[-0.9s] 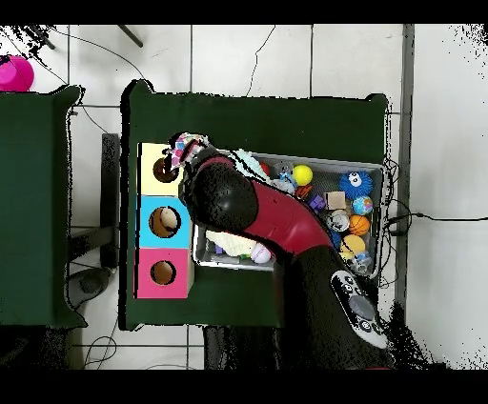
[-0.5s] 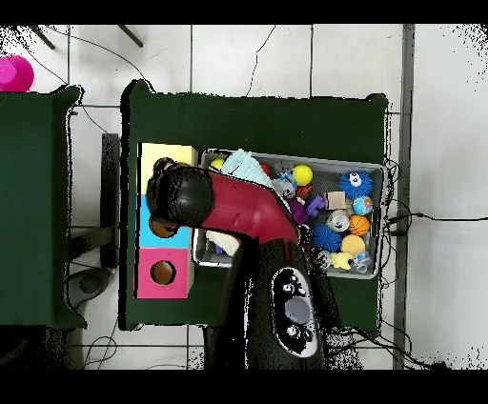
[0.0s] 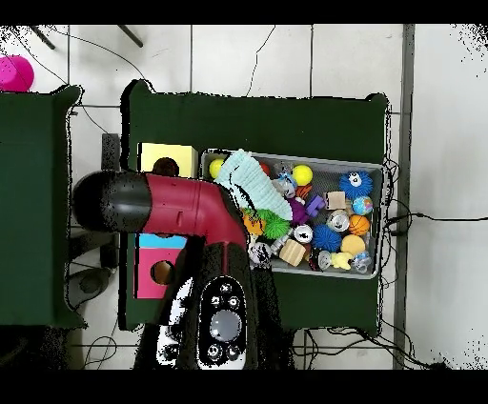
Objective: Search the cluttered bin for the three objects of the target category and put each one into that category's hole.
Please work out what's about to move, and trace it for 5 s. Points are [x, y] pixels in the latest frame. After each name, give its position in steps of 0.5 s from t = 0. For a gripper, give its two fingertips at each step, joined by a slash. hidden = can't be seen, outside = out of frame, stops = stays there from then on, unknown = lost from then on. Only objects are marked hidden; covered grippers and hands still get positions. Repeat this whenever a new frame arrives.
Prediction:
gripper: [155, 188]/[155, 188] [154, 181]/[154, 181] [166, 177]/[166, 177] [171, 171]/[171, 171] [166, 169]/[166, 169] [166, 170]/[166, 170] [168, 169]/[168, 169] [172, 167]/[172, 167] [179, 170]/[179, 170] stops

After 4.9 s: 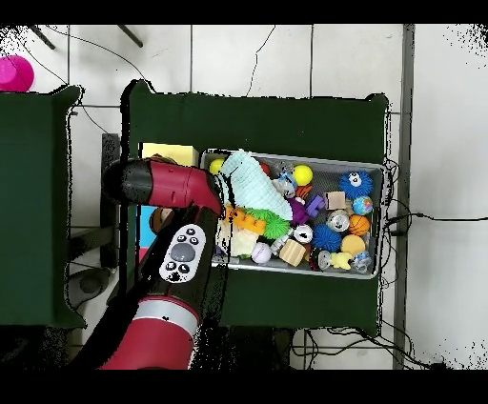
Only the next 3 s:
gripper: [180, 168]/[180, 168] [173, 164]/[184, 170] [174, 164]/[184, 170] [169, 169]/[179, 176] [161, 172]/[171, 178] [158, 163]/[158, 163] [158, 162]/[158, 162]

